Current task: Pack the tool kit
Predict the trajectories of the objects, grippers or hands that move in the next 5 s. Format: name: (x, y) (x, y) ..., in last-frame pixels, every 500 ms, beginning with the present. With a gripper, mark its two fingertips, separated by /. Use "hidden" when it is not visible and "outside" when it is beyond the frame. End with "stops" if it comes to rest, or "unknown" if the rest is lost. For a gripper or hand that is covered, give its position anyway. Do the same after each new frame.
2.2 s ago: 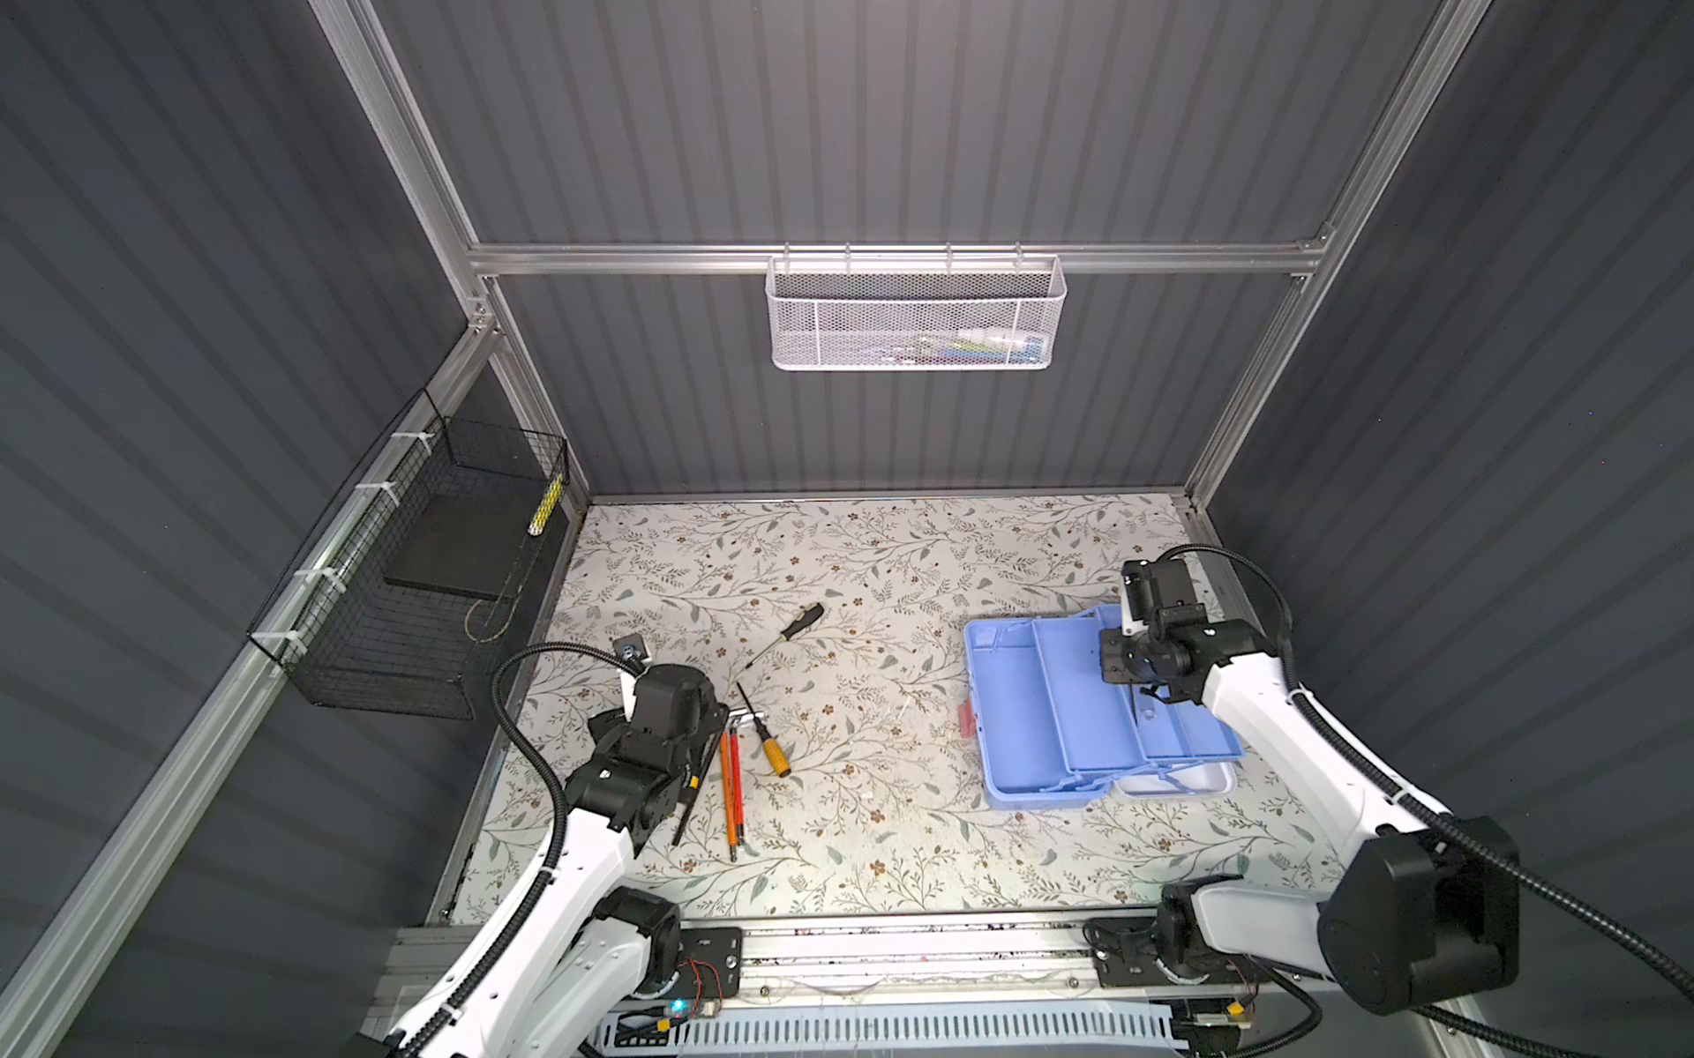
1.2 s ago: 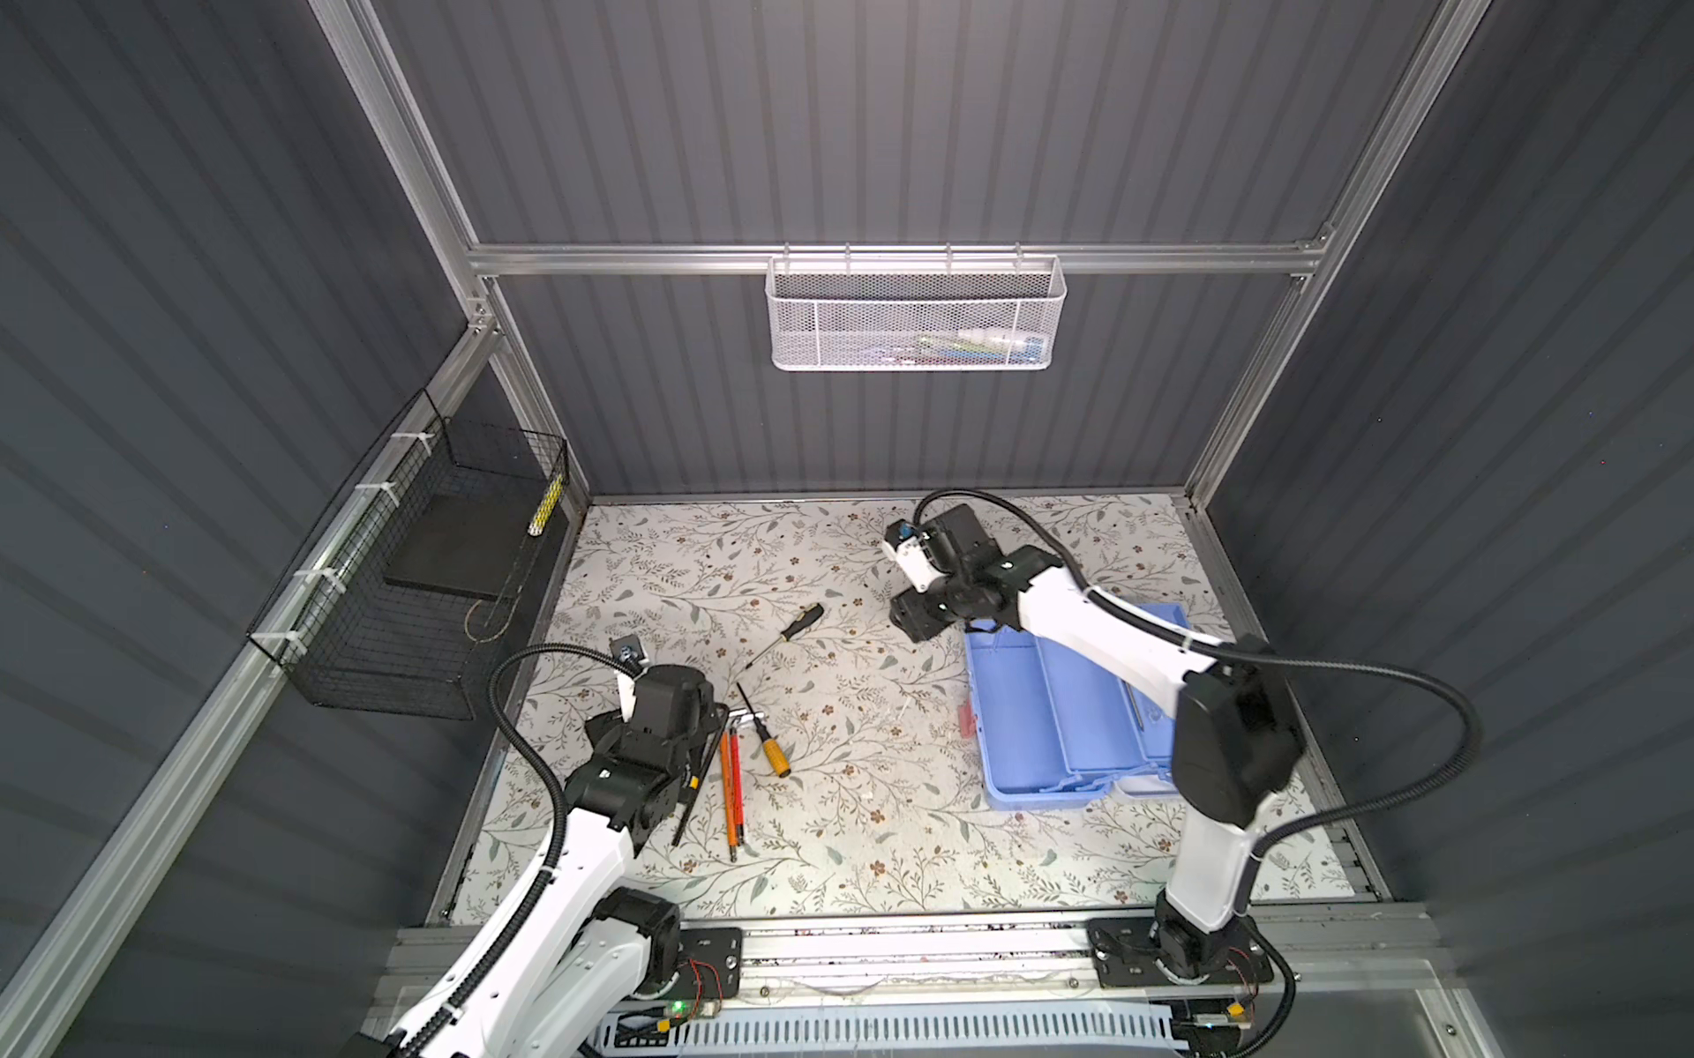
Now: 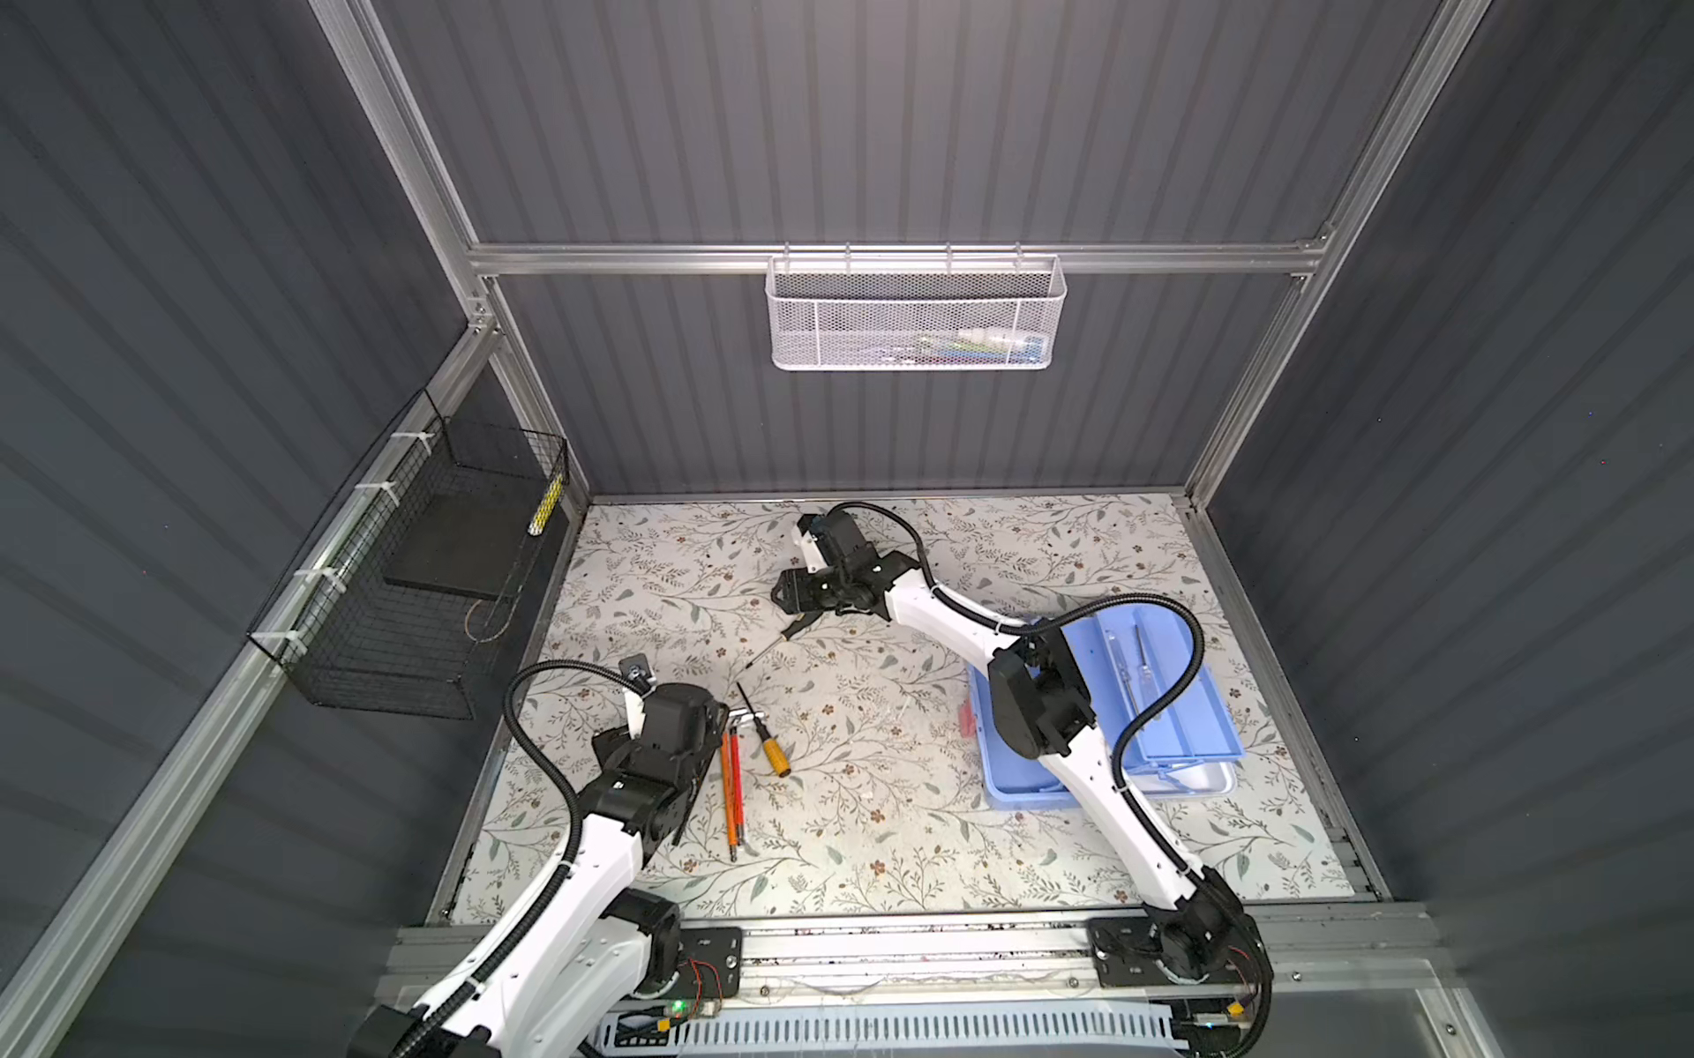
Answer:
black and yellow screwdriver: (786, 632) (790, 626) (791, 631) (800, 615) (802, 613) (808, 615) (924, 599) (1065, 615) (1178, 661) (1191, 675) (1191, 677)
robot's right gripper: (768, 597)/(796, 595) (785, 632)/(814, 627) (775, 649)/(808, 629) (797, 633)/(831, 607) (798, 633)/(818, 618) (804, 631)/(816, 622) (886, 609)/(901, 602) (1107, 648)/(1127, 647) (1166, 684)/(1186, 687) (1185, 687)/(1207, 688) (1187, 688)/(1218, 691)

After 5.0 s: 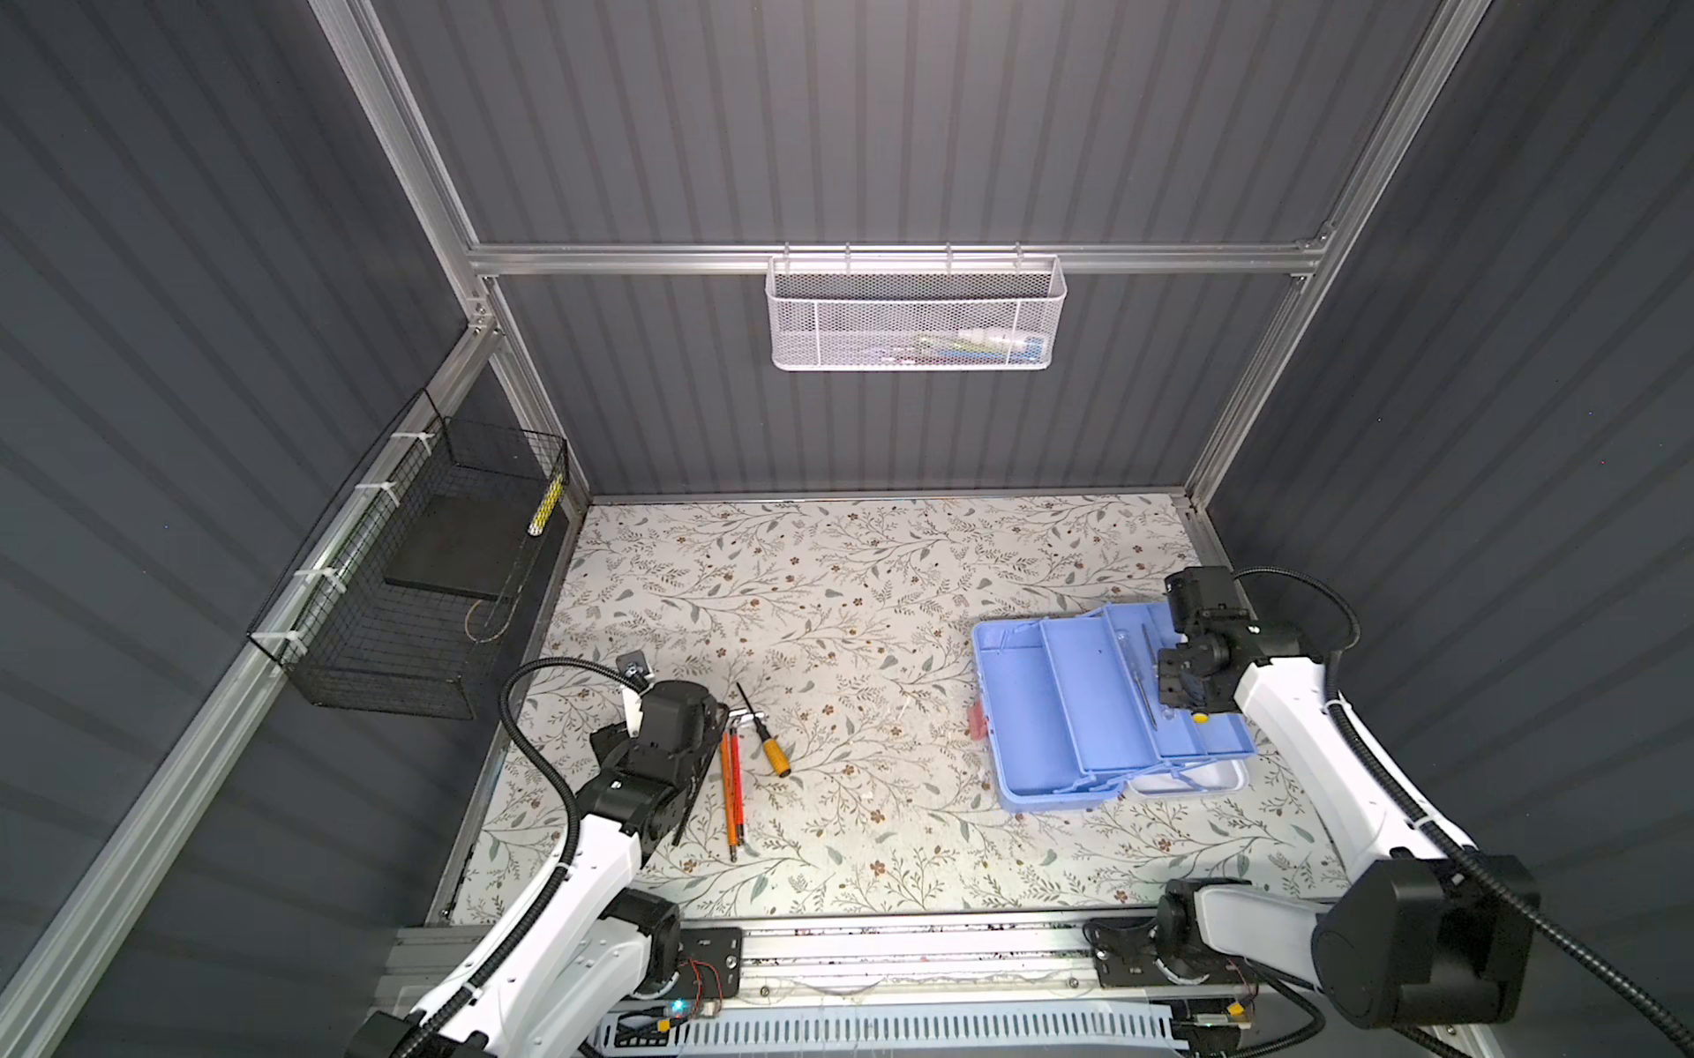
blue toolbox: (1109, 704) (1109, 704) (1109, 704) (1109, 704) (1109, 704) (1109, 704) (1100, 706) (1053, 715) (1033, 717) stops
black and yellow screwdriver: (1191, 677) (1191, 677) (1191, 677) (1191, 677) (1191, 677) (1191, 677) (1182, 684) (1144, 701) stops
robot's left gripper: (617, 727)/(687, 701) (616, 726)/(687, 700) (616, 726)/(686, 699) (633, 720)/(703, 697) (844, 664)/(910, 672) (938, 697)/(1004, 714) (924, 699)/(988, 717) (860, 713)/(926, 723) (766, 658)/(839, 653) (592, 730)/(669, 695) (578, 727)/(657, 689)
robot's right gripper: (1186, 688)/(1220, 691) (1176, 673)/(1217, 676) (1155, 664)/(1203, 677) (1155, 659)/(1195, 675) (1173, 657)/(1214, 673) (1176, 652)/(1218, 669) (1174, 663)/(1214, 678) (1143, 681)/(1172, 691) (980, 649)/(1011, 642) (761, 751)/(790, 732) (752, 756)/(778, 740)

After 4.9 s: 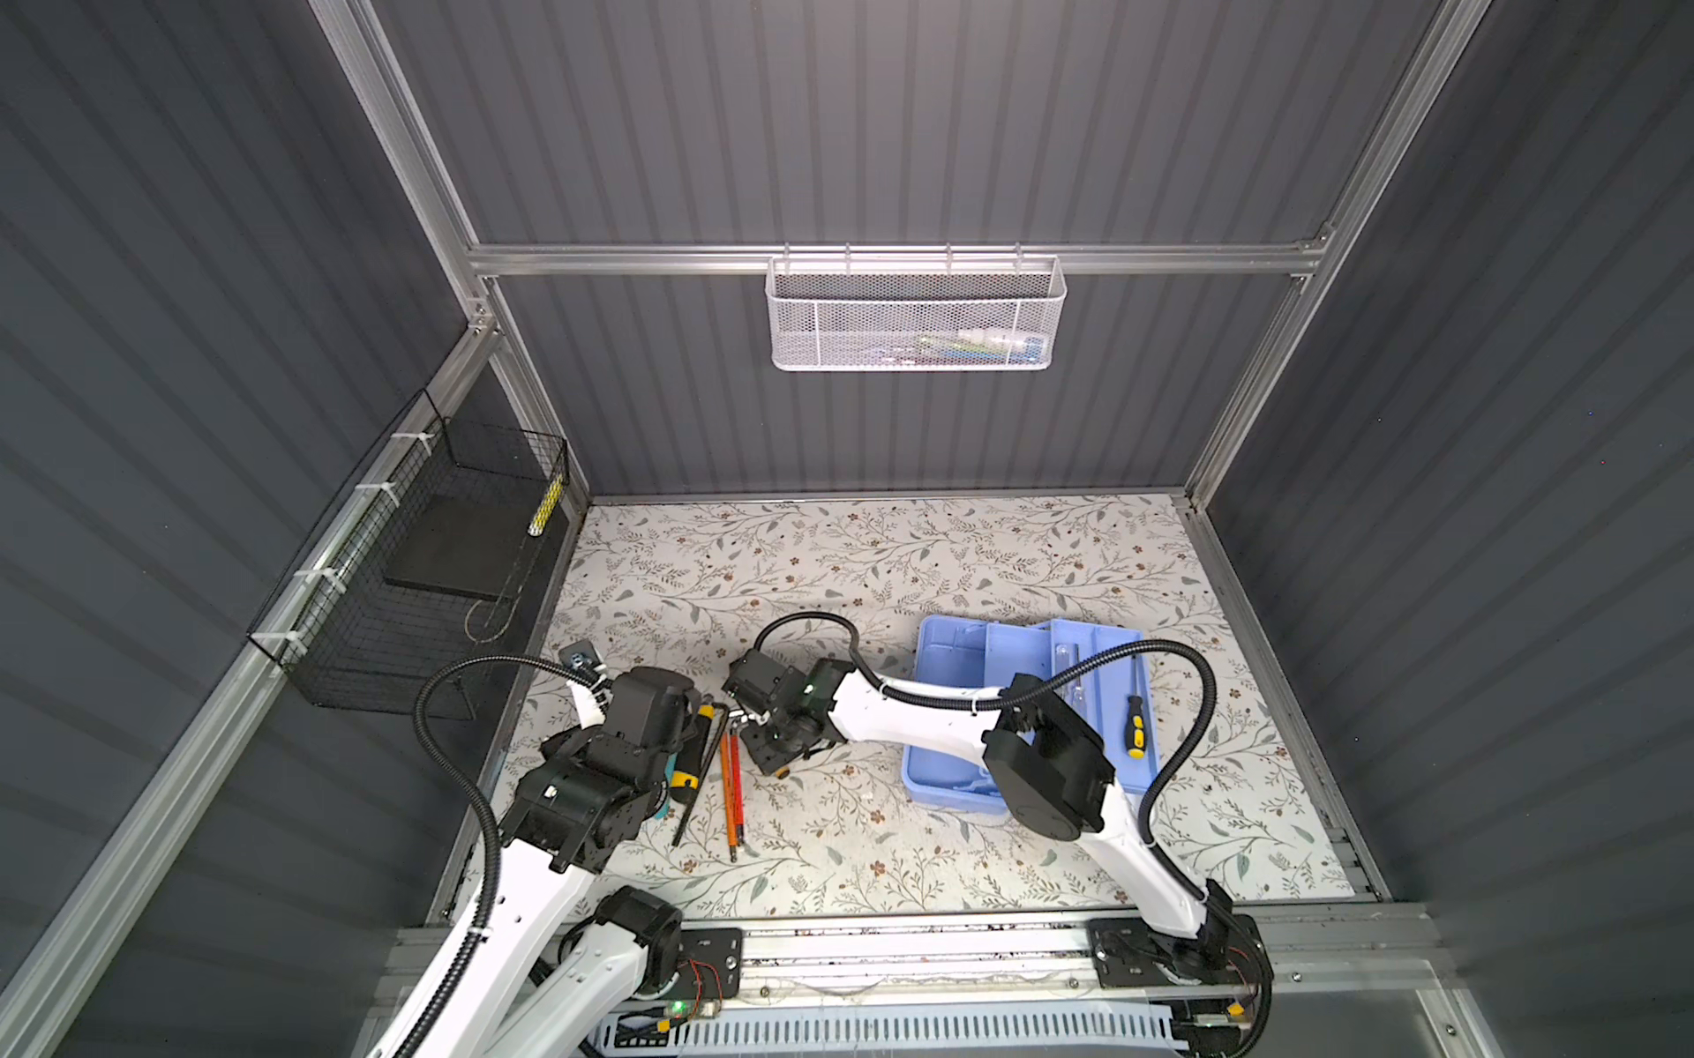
orange-handled screwdriver: (765, 733) (768, 733) (823, 698) (1037, 661) (1112, 689) (1114, 704) stops
robot's left gripper: (578, 733)/(657, 695) (593, 712)/(675, 685) (613, 702)/(695, 688) (644, 697)/(722, 691) (652, 698)/(730, 693) (653, 698)/(731, 694) (655, 701)/(732, 695) (629, 749)/(699, 717) (642, 785)/(702, 741) (673, 789)/(728, 745) (711, 790)/(768, 755)
robot's right gripper: (752, 757)/(778, 740) (759, 751)/(774, 741) (810, 711)/(822, 705) (1021, 666)/(1036, 667) (1110, 694)/(1126, 698) (1113, 711)/(1129, 714) (1105, 709)/(1138, 713) (1024, 675)/(1062, 674) (921, 725)/(954, 715) (897, 728)/(930, 719) (891, 726)/(924, 717)

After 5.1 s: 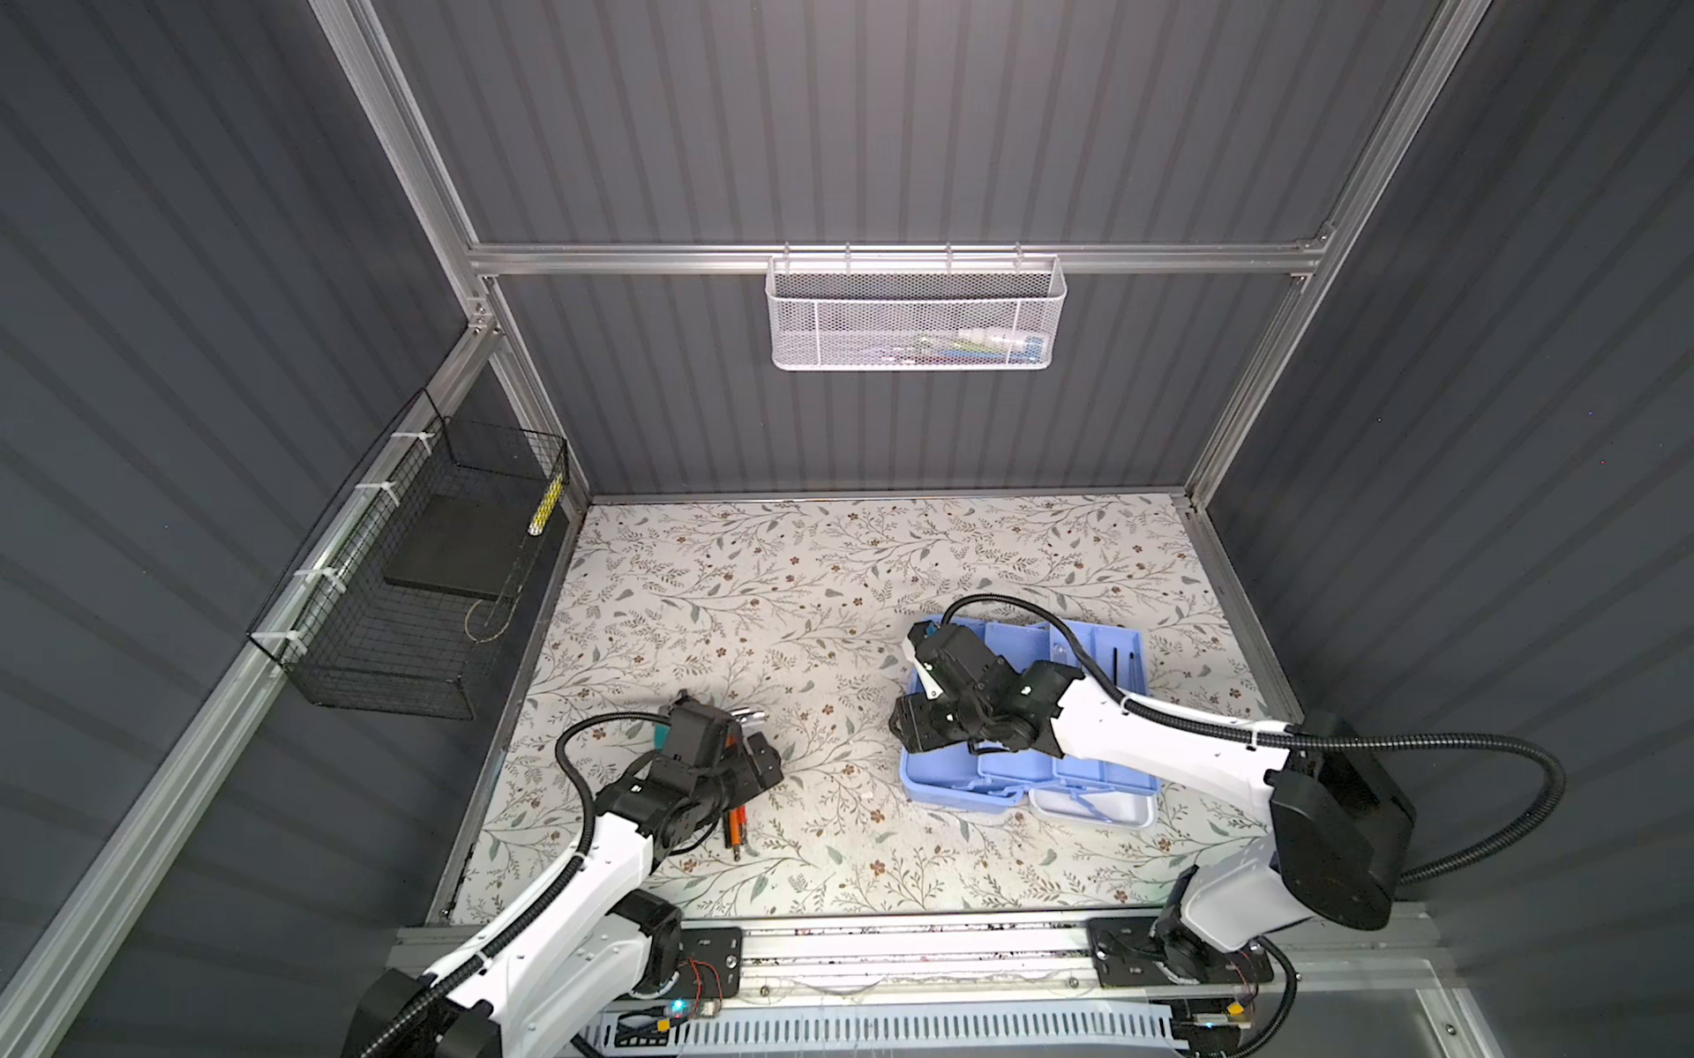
black and yellow utility knife: hidden hidden (700, 738) (704, 738) hidden (749, 714) hidden hidden hidden hidden hidden
teal utility knife: (664, 770) (664, 770) (668, 769) (678, 767) (715, 756) (730, 756) stops
red hex key: (741, 778) (744, 776) (746, 775) (746, 775) (760, 775) (776, 775) stops
orange hex key: (733, 786) (738, 784) (741, 783) (741, 783) (752, 783) (768, 781) stops
black hex key: (723, 778) (726, 776) (728, 775) (728, 775) (741, 772) (759, 771) stops
robot's left gripper: (719, 790)/(775, 757) (701, 763)/(765, 731) (630, 756)/(690, 715) (663, 756)/(717, 717) (704, 758)/(758, 724) (716, 748)/(774, 716) (591, 686)/(659, 648) (571, 708)/(645, 673) stops
robot's right gripper: (891, 725)/(923, 717) (881, 724)/(914, 714) (831, 745)/(863, 730) (830, 744)/(862, 729) (837, 744)/(869, 730) (849, 736)/(882, 722) (760, 741)/(792, 713) (752, 757)/(781, 725) (751, 752)/(775, 724) (753, 742)/(772, 721) (792, 694)/(815, 677)

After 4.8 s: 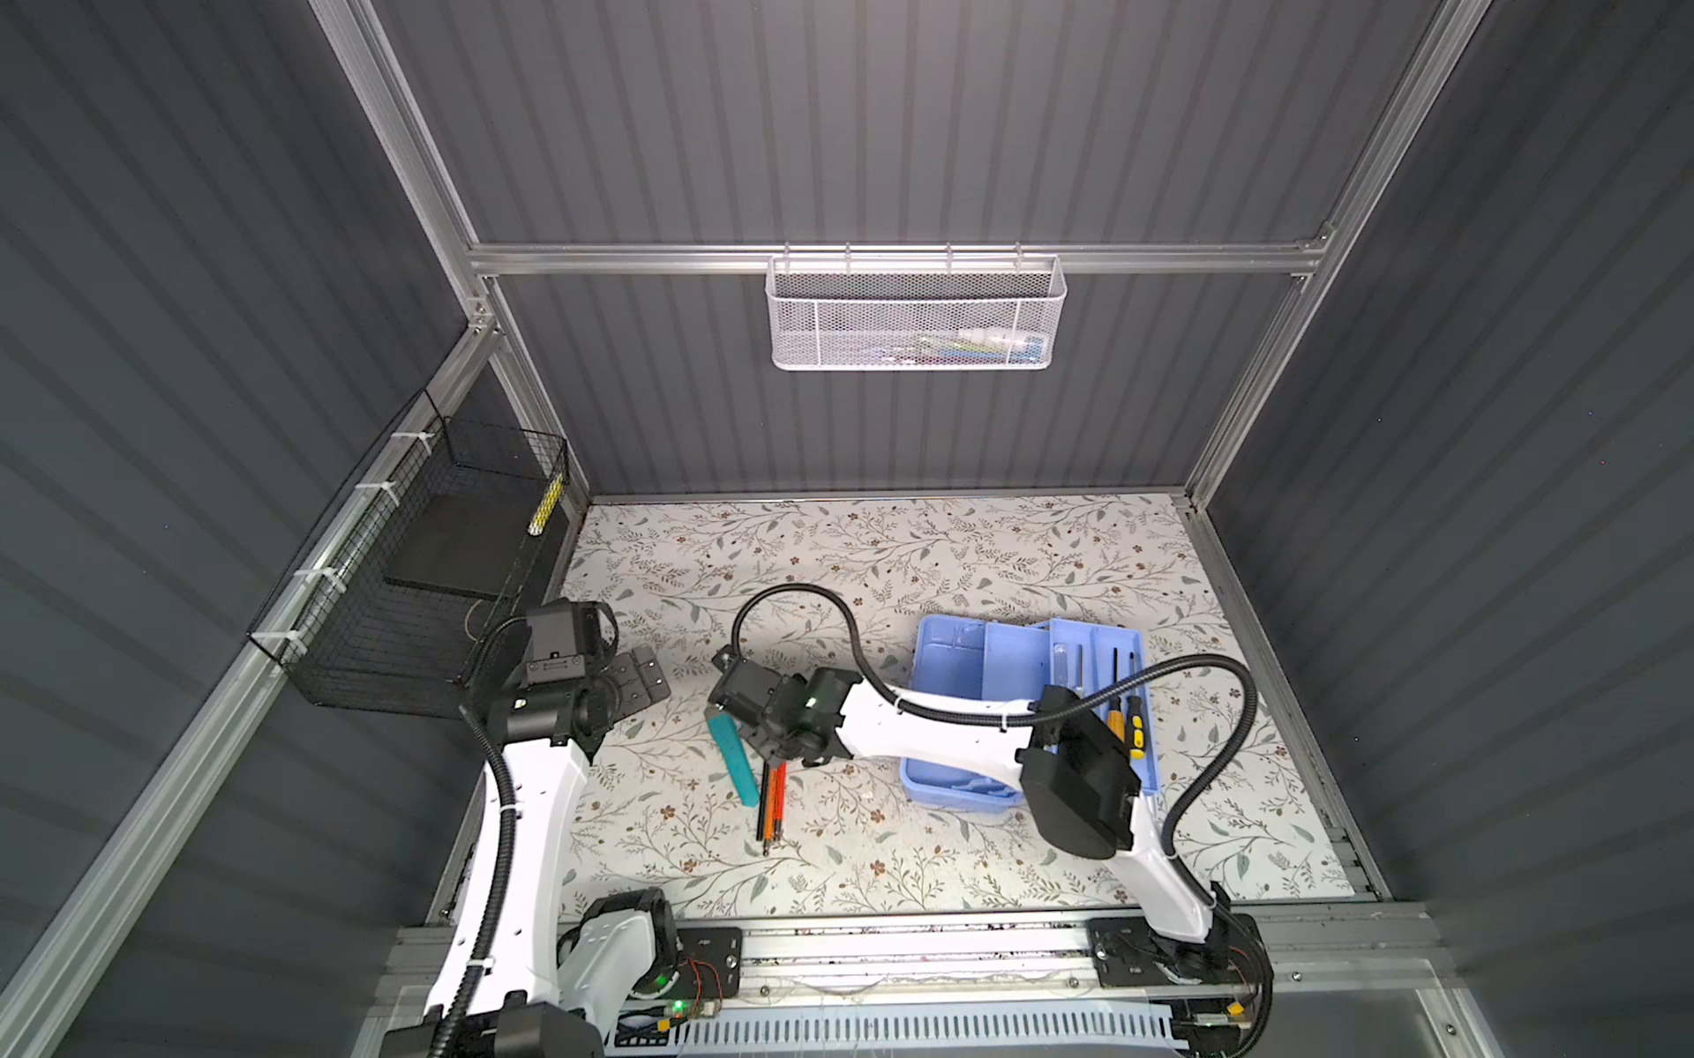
teal utility knife: (733, 756) (733, 756) (733, 756) (733, 756) (733, 756) (733, 756) (733, 756) (733, 756) (736, 749) (762, 698) (948, 664)
robot's left gripper: (573, 709)/(646, 674) (597, 704)/(666, 671) (627, 698)/(691, 668) (628, 696)/(692, 666) (622, 697)/(687, 667) (586, 710)/(657, 677) (569, 718)/(642, 682) stops
robot's right gripper: (763, 722)/(783, 702) (900, 667)/(928, 659) (994, 705)/(1023, 704) (995, 715)/(1025, 717) (958, 699)/(1002, 695) (755, 753)/(792, 725) (710, 768)/(742, 739) (713, 761)/(741, 736) (715, 750)/(733, 736) (747, 686)/(765, 678) (932, 637)/(951, 636)

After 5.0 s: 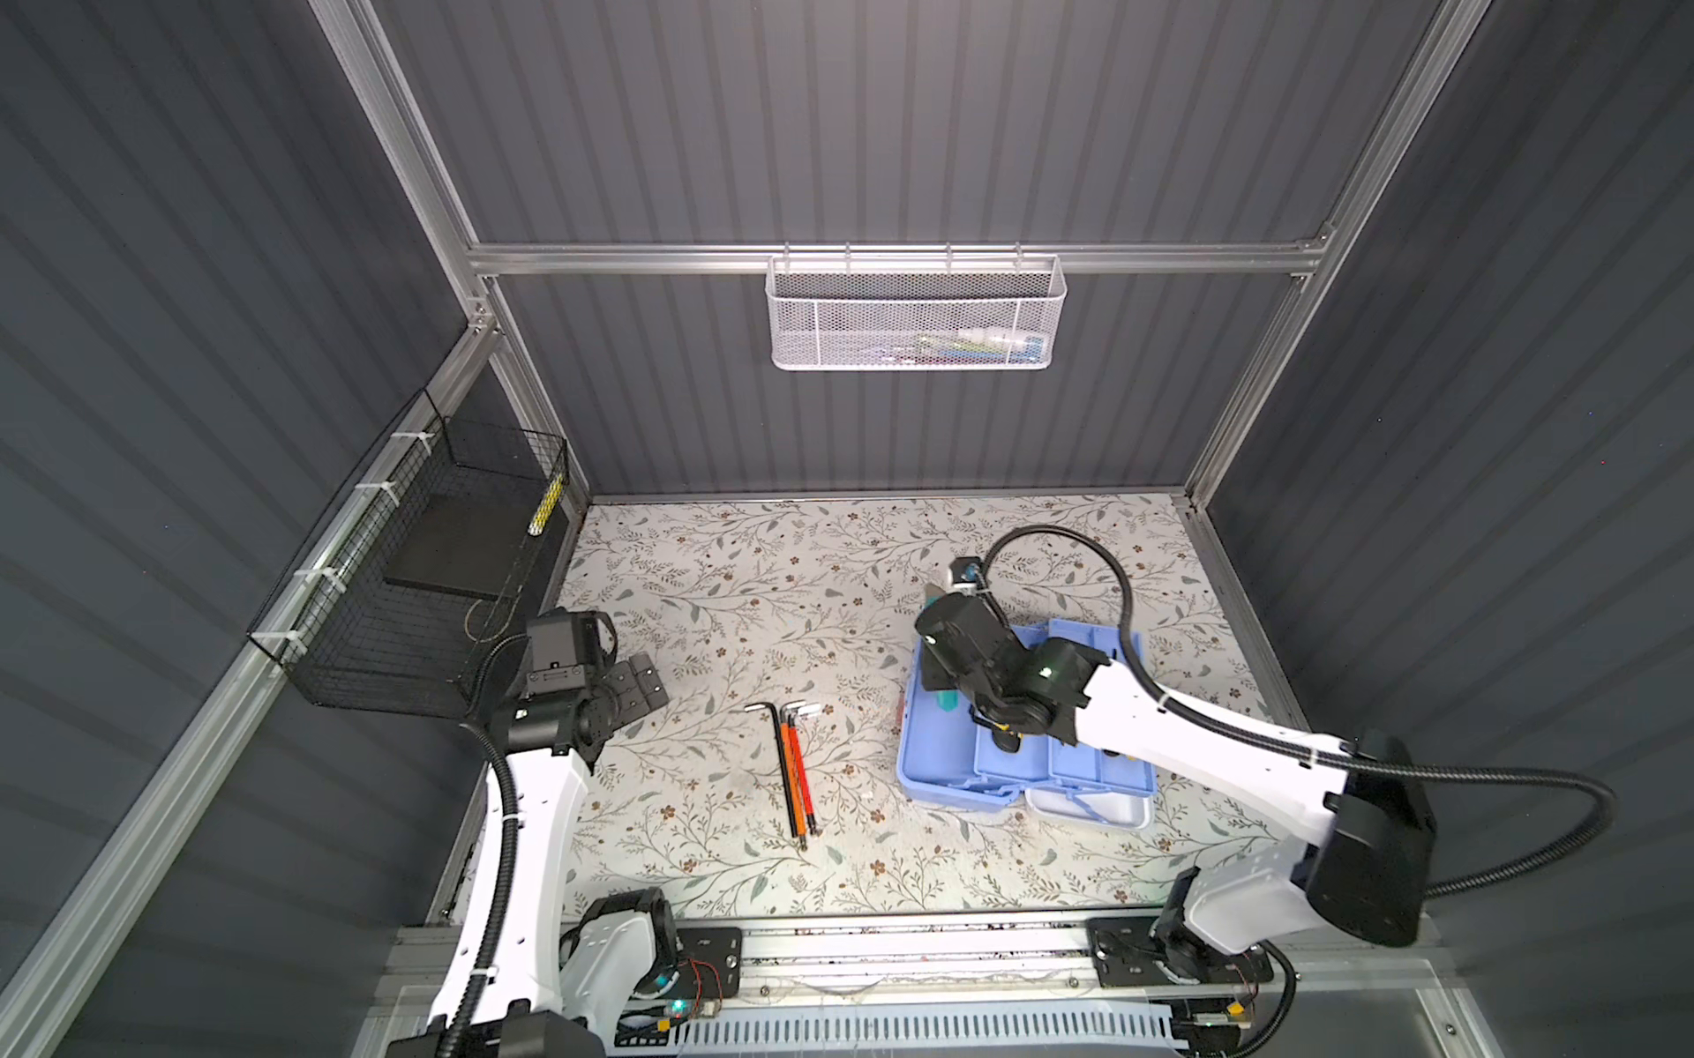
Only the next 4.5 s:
teal utility knife: (948, 664) hidden (1038, 709) stops
red hex key: (802, 772) (802, 772) (802, 772) (802, 772) (802, 772) (802, 772) (802, 772) (807, 770) (838, 762) (848, 735)
robot's right gripper: (932, 637)/(951, 636) (1010, 671)/(1031, 671) (1014, 677)/(1042, 674) (951, 671)/(989, 662) (788, 723)/(813, 710) (789, 737)/(809, 726) (791, 748)/(810, 737) (793, 749)/(809, 739) (823, 742)/(831, 739) (828, 716)/(834, 715)

